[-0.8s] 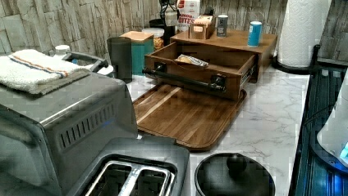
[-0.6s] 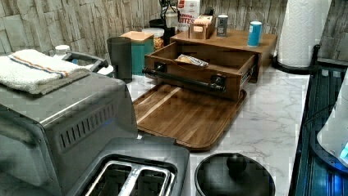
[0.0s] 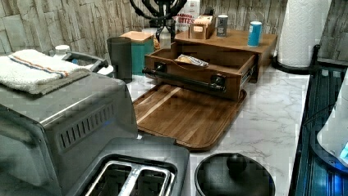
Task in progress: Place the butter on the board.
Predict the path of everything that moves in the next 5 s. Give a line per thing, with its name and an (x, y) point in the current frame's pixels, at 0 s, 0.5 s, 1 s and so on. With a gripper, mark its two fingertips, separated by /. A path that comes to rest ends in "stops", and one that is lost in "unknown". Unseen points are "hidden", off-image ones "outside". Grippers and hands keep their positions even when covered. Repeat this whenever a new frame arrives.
stick of butter: (165, 38) (173, 72) (184, 100) (184, 114) (183, 116) (184, 117) (187, 120) stops
black robot gripper: (159, 41)/(172, 41) (165, 74)/(180, 73) (176, 103)/(192, 100) (177, 118)/(192, 114) (176, 120)/(191, 115) (177, 122)/(192, 117) (180, 125)/(198, 120) (179, 125)/(204, 119) (178, 125)/(210, 118) stops

